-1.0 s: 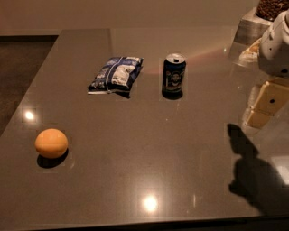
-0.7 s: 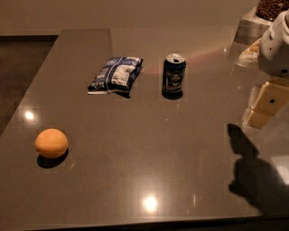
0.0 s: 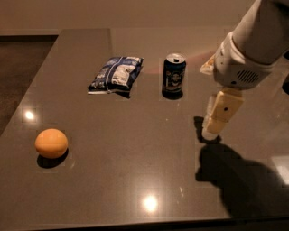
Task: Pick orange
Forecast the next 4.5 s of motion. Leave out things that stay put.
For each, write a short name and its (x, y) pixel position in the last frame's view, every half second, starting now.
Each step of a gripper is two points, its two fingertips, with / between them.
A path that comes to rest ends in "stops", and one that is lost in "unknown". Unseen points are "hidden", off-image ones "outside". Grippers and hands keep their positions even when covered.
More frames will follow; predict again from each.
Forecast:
orange: (51, 143) (51, 143) (51, 143) (51, 143) (51, 143) (51, 143) (51, 143) (50, 144) (43, 142) (39, 119)
robot gripper: (208, 136)/(202, 70) (177, 150)/(170, 89) (150, 166)/(140, 105) (127, 167)/(117, 106) (104, 168)/(94, 108) (84, 171)/(75, 111) (71, 178)/(62, 117) (55, 172)/(53, 125) (41, 164)/(45, 130) (38, 139)/(42, 109)

